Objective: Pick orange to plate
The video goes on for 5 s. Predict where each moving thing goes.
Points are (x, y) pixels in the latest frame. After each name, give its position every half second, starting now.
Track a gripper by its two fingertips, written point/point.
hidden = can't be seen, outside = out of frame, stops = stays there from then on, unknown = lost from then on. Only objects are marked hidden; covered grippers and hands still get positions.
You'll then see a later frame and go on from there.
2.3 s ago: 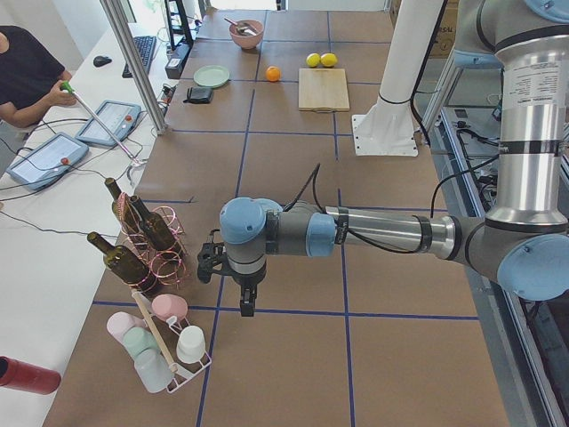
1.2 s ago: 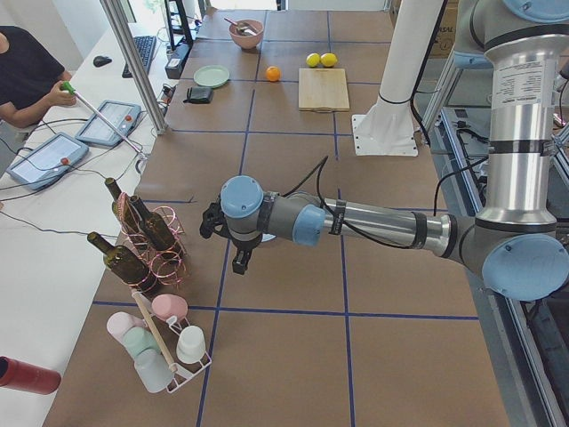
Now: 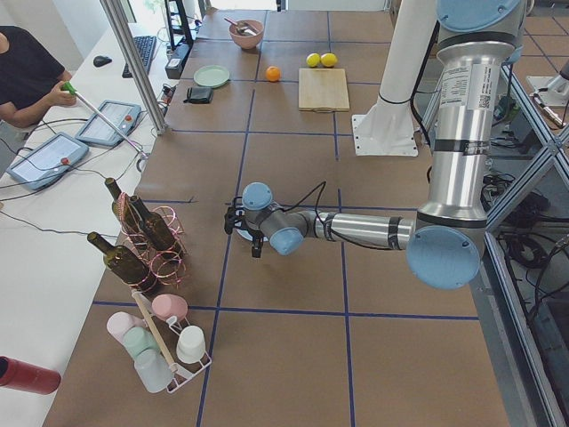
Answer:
pale blue plate: (260, 221) (260, 220) (260, 219) (263, 190) (266, 146) (270, 129) (273, 130) stops
left gripper: (255, 257)/(258, 252) (255, 252)/(257, 248) (254, 247)/(256, 243) (257, 213)/(258, 210) (260, 164)/(262, 161) (264, 145)/(266, 142) (269, 144)/(271, 142) (272, 144)/(274, 141) (270, 142)/(272, 138) stops
right gripper: (278, 11)/(278, 8) (278, 11)/(278, 8) (278, 11)/(278, 8) (278, 11)/(278, 8) (277, 11)/(277, 8) (276, 11)/(276, 8) (276, 12)/(276, 9) (276, 16)/(276, 13) (274, 34)/(274, 30) (271, 50)/(271, 46) (270, 65)/(270, 59)

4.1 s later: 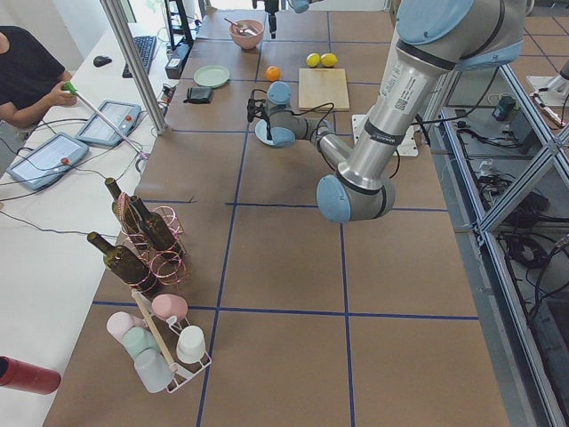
orange: (273, 74) (273, 74) (273, 74) (273, 74) (273, 74) (273, 74) (271, 77) (267, 83) (270, 97) (274, 112) (277, 126)
left gripper: (269, 141)/(271, 137) (267, 142)/(269, 139) (266, 144)/(267, 141) (265, 145)/(267, 142) (265, 146)/(267, 142) (266, 149)/(268, 146) (263, 161)/(266, 158) (255, 184)/(258, 181) (252, 197)/(255, 193) (249, 209)/(252, 205) (246, 221)/(250, 217)
right gripper: (273, 39)/(273, 35) (271, 53)/(271, 48) (269, 67)/(269, 62) (270, 74)/(270, 68) (271, 76)/(272, 70) (272, 77)/(273, 71) (271, 80)/(271, 74) (267, 86)/(268, 79) (270, 101)/(271, 94) (273, 116)/(274, 109) (276, 129)/(277, 122)

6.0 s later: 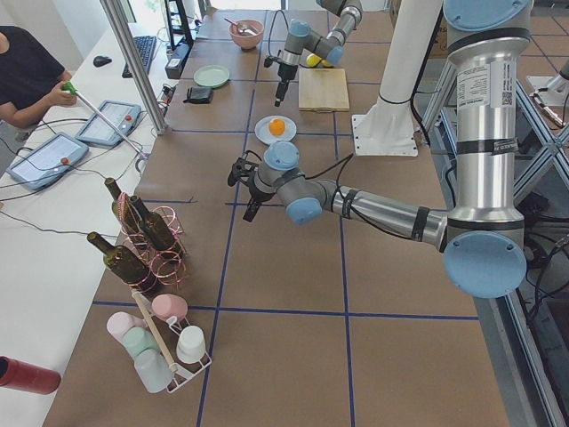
left gripper: (246, 222)/(250, 218) (248, 228)/(252, 223) (251, 239)/(254, 234) (255, 254)/(258, 250) (259, 270)/(262, 265) (263, 285)/(266, 281) (268, 301)/(271, 296) (264, 304)/(266, 298) (259, 304)/(261, 299) (254, 304)/(256, 299) (249, 304)/(251, 299)
right gripper: (276, 107)/(278, 101) (272, 59)/(273, 54) (272, 32)/(273, 27) (276, 22)/(277, 19) (281, 13)/(282, 10) stops

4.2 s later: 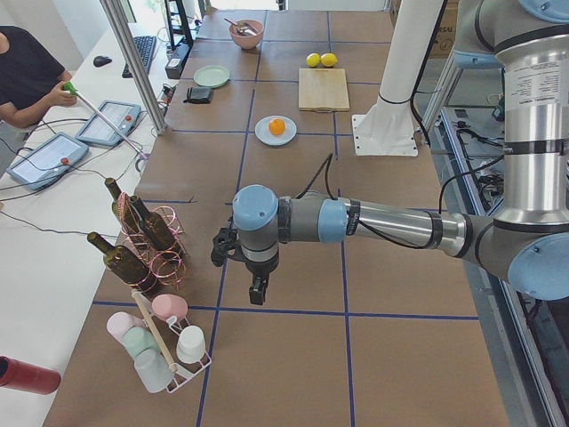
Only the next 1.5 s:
left gripper: (256, 304)/(258, 299) (251, 304)/(254, 299) (247, 304)/(249, 299) (243, 304)/(245, 299)

